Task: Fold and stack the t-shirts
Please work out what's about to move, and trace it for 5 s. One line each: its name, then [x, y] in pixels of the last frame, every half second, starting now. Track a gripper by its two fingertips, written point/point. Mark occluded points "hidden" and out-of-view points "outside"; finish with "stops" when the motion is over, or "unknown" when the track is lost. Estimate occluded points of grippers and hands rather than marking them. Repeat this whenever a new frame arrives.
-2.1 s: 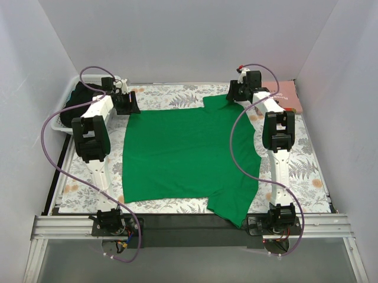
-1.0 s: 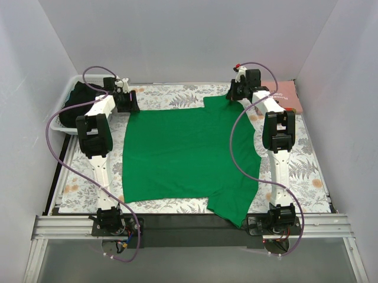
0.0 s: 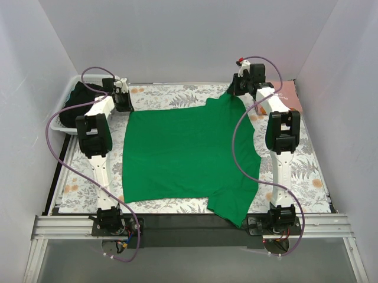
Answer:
green t-shirt: [193, 154] [194, 152] [194, 153] [194, 153] [194, 156] [194, 158] [194, 160] [194, 163] stops
robot's left gripper: [133, 110]/[134, 110] [132, 110]/[133, 110] [131, 110]/[132, 110] [129, 111]/[130, 111] [128, 113]/[129, 113] [128, 118]/[129, 119] [128, 120]/[129, 120] [129, 127]/[130, 127] [129, 127]/[130, 128] [130, 136]/[131, 136] [130, 138]/[131, 138]
robot's right gripper: [228, 91]/[228, 91] [232, 89]/[232, 89] [230, 94]/[230, 94] [232, 95]/[232, 95] [234, 101]/[234, 101] [235, 104]/[235, 104] [236, 110]/[236, 110] [236, 117]/[236, 117] [236, 120]/[236, 120] [236, 126]/[236, 126] [236, 132]/[236, 132]

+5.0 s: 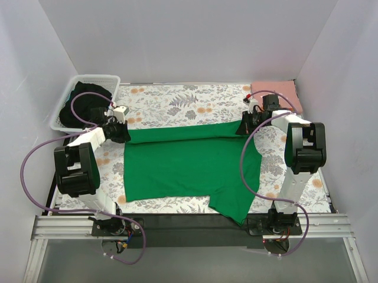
robot's left gripper: [129, 138]/[130, 138] [130, 134]/[137, 135] [191, 113]/[197, 116] [210, 127]/[215, 128] [213, 125]/[218, 126] [218, 124]/[222, 125] [219, 127]/[222, 128] [220, 128]/[221, 128] [220, 131]/[220, 132] [214, 144]/[215, 144] [213, 161]/[213, 163]
robot's right gripper: [236, 134]/[236, 134] [235, 135]/[240, 134] [242, 123]/[247, 123] [240, 130]/[246, 130] [240, 133]/[245, 134] [243, 135]/[248, 135] [245, 136]/[250, 137] [245, 135]/[249, 136] [246, 135]/[246, 135] [247, 142]/[247, 142] [248, 133]/[250, 133]

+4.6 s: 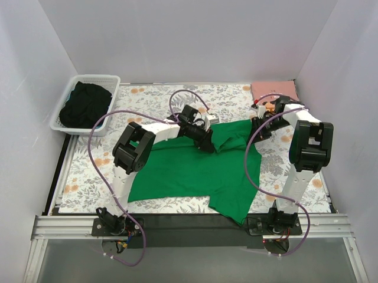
green t-shirt: [194, 164] [194, 164] [194, 164] [194, 164] [194, 164] [194, 164] [194, 164] [194, 163] [193, 154] [191, 147] [191, 147]
robot's left gripper: [214, 151]/[214, 152] [213, 153]/[214, 156] [208, 131]/[211, 133] [204, 139]/[206, 140] [201, 141]/[204, 142] [198, 137]/[201, 138] [182, 133]/[185, 133] [150, 141]/[155, 140] [146, 135]/[150, 134] [143, 123]/[149, 121] [137, 146]/[144, 148]
robot's right gripper: [247, 143]/[249, 143] [247, 132]/[249, 132] [240, 140]/[242, 139] [241, 152]/[242, 151] [236, 134]/[238, 134] [230, 153]/[232, 152] [227, 151]/[229, 150] [232, 140]/[239, 137] [229, 131]/[238, 129] [230, 116]/[240, 109] [236, 172]/[241, 162]

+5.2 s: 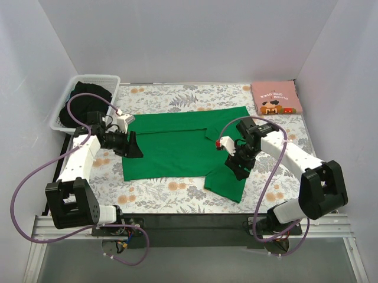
green t-shirt: [191, 147] [191, 147] [191, 147] [191, 147] [191, 148] [191, 149] [193, 149] [192, 142] [190, 139] stops
robot's left gripper: [137, 153]/[143, 155] [132, 158]/[139, 160] [130, 167]/[136, 170] [128, 173]/[132, 178] [128, 178]/[131, 182] [128, 183]/[129, 184] [128, 162]/[129, 162] [129, 146]/[129, 147] [129, 138]/[129, 139] stops
robot's right gripper: [238, 179]/[242, 168] [242, 179]/[245, 171] [245, 176]/[245, 176] [245, 176]/[245, 176] [245, 176]/[245, 176] [246, 178]/[246, 178] [242, 162]/[242, 162] [242, 145]/[242, 145] [241, 140]/[241, 140] [242, 136]/[242, 136] [240, 135]/[240, 135]

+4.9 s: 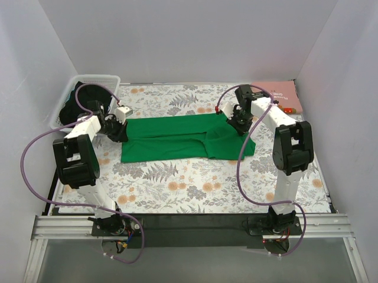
robot's left gripper: [127, 140]/[128, 140] [127, 142]/[128, 142] [127, 144]/[128, 145] [126, 144]/[129, 146] [123, 141]/[131, 145] [127, 154]/[134, 155] [126, 158]/[132, 159] [174, 136]/[180, 142] [206, 151]/[214, 152] [208, 156]/[216, 154] [211, 155]/[215, 154]
robot's right gripper: [240, 135]/[240, 135] [239, 133]/[239, 133] [238, 132]/[238, 132] [237, 132]/[239, 128] [249, 137]/[253, 133] [245, 151]/[250, 148] [251, 157]/[254, 155] [241, 143]/[246, 142] [239, 154]/[244, 154] stops

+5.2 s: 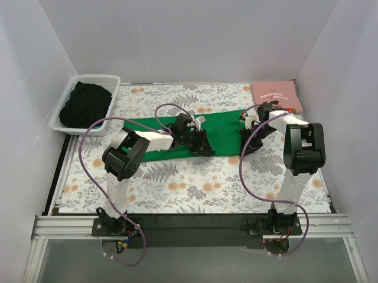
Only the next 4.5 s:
robot's left gripper: [211, 155]/[214, 154] [212, 153]/[213, 153] [210, 147]/[211, 147] [205, 155]/[213, 153] [210, 155]/[216, 153] [213, 154]/[214, 153] [206, 141]/[207, 141] [206, 124]/[207, 124] [204, 132]/[205, 132] [202, 139]/[203, 139]
robot's right gripper: [241, 155]/[243, 155] [241, 151]/[241, 151] [239, 141]/[239, 141] [239, 140]/[239, 140] [239, 140]/[239, 140] [238, 138]/[238, 138] [236, 130]/[236, 130] [234, 124]/[234, 124] [233, 124]/[233, 124] [234, 135]/[234, 135]

